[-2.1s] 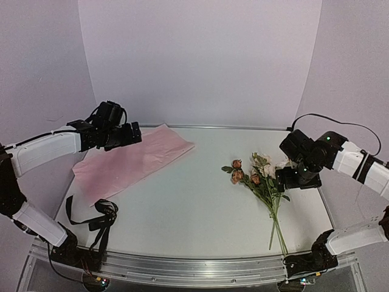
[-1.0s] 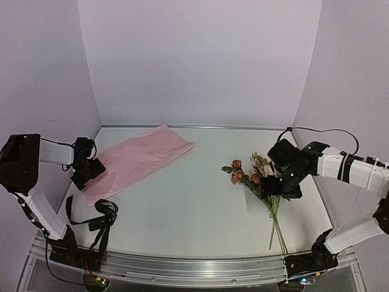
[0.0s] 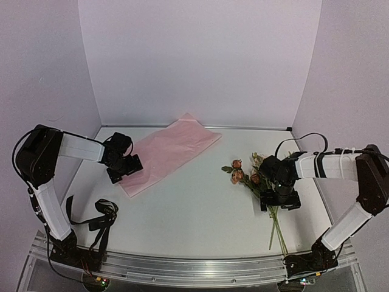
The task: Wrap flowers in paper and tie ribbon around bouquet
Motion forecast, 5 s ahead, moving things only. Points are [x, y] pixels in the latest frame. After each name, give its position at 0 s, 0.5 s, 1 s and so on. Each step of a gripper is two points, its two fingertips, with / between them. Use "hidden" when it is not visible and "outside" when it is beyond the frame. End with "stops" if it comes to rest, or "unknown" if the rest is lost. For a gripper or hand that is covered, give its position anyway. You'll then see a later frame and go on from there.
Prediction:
pink wrapping paper: [167, 153] [173, 160] [179, 166] [177, 170] [174, 173] [172, 175] [170, 176] [168, 177] [168, 177] [168, 177] [166, 174]
orange and cream rose bunch: [259, 190] [263, 190] [266, 190] [283, 186] stops
white rose with leafy stem: [279, 195] [283, 194] [288, 193] [293, 193] stops
black ribbon: [97, 222] [97, 222] [97, 222] [97, 222] [97, 222] [97, 222] [95, 222] [87, 223] [83, 223] stops
left gripper: [114, 182]/[142, 168] [123, 193]/[152, 182] [131, 204]/[163, 195] [127, 209]/[160, 199] [124, 213]/[158, 203] [120, 212]/[152, 203] [110, 200]/[131, 189] [101, 200]/[113, 191] [101, 194]/[115, 185] [99, 204]/[115, 190] [102, 190]/[110, 182]
right gripper: [263, 210]/[291, 209] [271, 209]/[291, 211] [278, 208]/[291, 214] [284, 207]/[291, 210] [286, 206]/[294, 208] [281, 202]/[297, 205] [269, 197]/[290, 200] stops

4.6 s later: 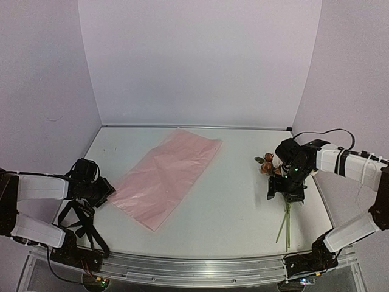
pink wrapping paper: [168, 177] [166, 174] [178, 174] [202, 179] [214, 184] [212, 188] [208, 191] [206, 194] [211, 191] stops
left gripper: [99, 206]/[115, 191] [103, 187]/[109, 181] [139, 185]/[141, 182] [202, 195]/[204, 193] [205, 205]/[207, 203] [201, 205]/[202, 203] [196, 204]/[198, 202] [188, 200]/[190, 198] [162, 175]/[162, 172] [166, 203]/[167, 200] [176, 204]/[177, 202]
right gripper: [269, 199]/[290, 202] [269, 199]/[290, 202] [264, 197]/[284, 202] [254, 193]/[274, 202] [227, 176]/[246, 187] [213, 180]/[228, 188] [199, 184]/[211, 189] [188, 188]/[196, 189] [196, 180]/[199, 182] [197, 176]/[200, 178] [199, 178]/[202, 179]

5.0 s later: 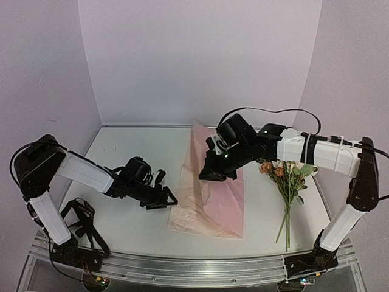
pink wrapping paper: [210, 190] [207, 186] [203, 182] [197, 178] [190, 176] [182, 173] [183, 177] [184, 179] [184, 179] [183, 182] [180, 184]
left gripper: [176, 204]/[177, 202] [158, 196]/[161, 194] [141, 188]/[144, 185] [127, 179]/[131, 176] [118, 167]/[124, 165] [110, 156]/[117, 155] [142, 160]/[147, 158] [182, 175]/[186, 173] [206, 202]/[210, 200] [199, 218]/[205, 215] [191, 223]/[197, 220]
right gripper: [199, 178]/[202, 179] [217, 190]/[219, 192] [234, 203]/[237, 205] [237, 212]/[242, 214] [219, 214]/[229, 216] [201, 216]/[216, 218] [230, 208]/[250, 211] [260, 203]/[282, 206] [275, 202]/[296, 206] [276, 202]/[297, 209] [277, 204]/[294, 211]

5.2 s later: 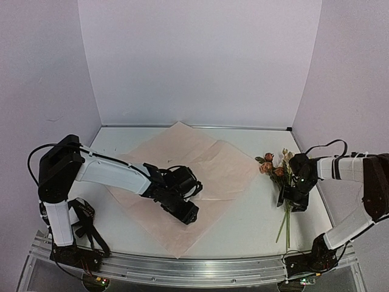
pink wrapping paper: [179, 185] [180, 185] [180, 185] [181, 186] [181, 189] [181, 196] stops
orange and cream rose bunch: [281, 187] [283, 182] [284, 177] [286, 172] [279, 166] [260, 154] [218, 142] [180, 141] [179, 149] [177, 157] [177, 159]
left gripper: [188, 223]/[194, 220] [191, 216]/[197, 213] [194, 209]/[200, 206] [197, 202]/[202, 199] [201, 211]/[207, 207] [201, 221]/[208, 218] [170, 182]/[175, 178] [145, 198]/[148, 196] stops
right gripper: [278, 206]/[292, 211] [281, 200]/[292, 205] [284, 195]/[291, 198] [286, 190]/[290, 191] [281, 185]/[285, 187] [263, 174]/[267, 175] [219, 158]/[222, 159] [180, 159]/[184, 161] [184, 163]/[191, 166] [187, 167]/[199, 172] [227, 177]/[243, 180]

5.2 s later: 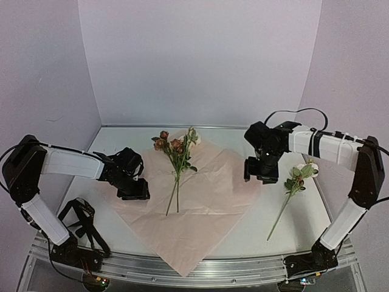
white rose with leafy stem: [294, 189] [294, 189] [291, 188] [267, 174] [233, 153] [207, 143] [189, 146] [183, 151] [183, 155] stops
right gripper: [246, 181]/[264, 183] [278, 197]/[292, 202] [280, 198]/[286, 201] [261, 185]/[264, 187] [230, 166]/[234, 167] [206, 156]/[209, 157] [188, 157]/[191, 158] [182, 163]/[185, 165] [182, 170]/[185, 172] [183, 169]/[191, 172] [184, 173]/[198, 175]

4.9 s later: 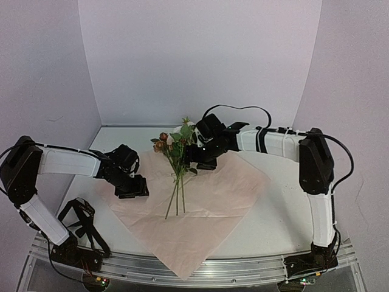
pink wrapping paper: [182, 199] [182, 199] [182, 199] [182, 199] [182, 199] [182, 199] [182, 187] [182, 182] stops
left gripper: [145, 196]/[149, 193] [142, 195]/[146, 192] [140, 194]/[143, 191] [138, 194]/[142, 191] [136, 194]/[140, 190] [134, 193]/[139, 190] [132, 186]/[136, 183] [134, 180]/[138, 176] [149, 191]/[152, 188] [158, 202]/[161, 199] [157, 205]/[161, 203]
right gripper: [185, 166]/[198, 169] [181, 217]/[195, 221] [177, 267]/[193, 272] [177, 278]/[190, 282] [179, 278]/[187, 281] [181, 278]/[185, 280] [180, 241]/[184, 243] [183, 196]/[187, 197] [184, 181]/[187, 183] [184, 173]/[192, 178] [185, 165]/[200, 177]

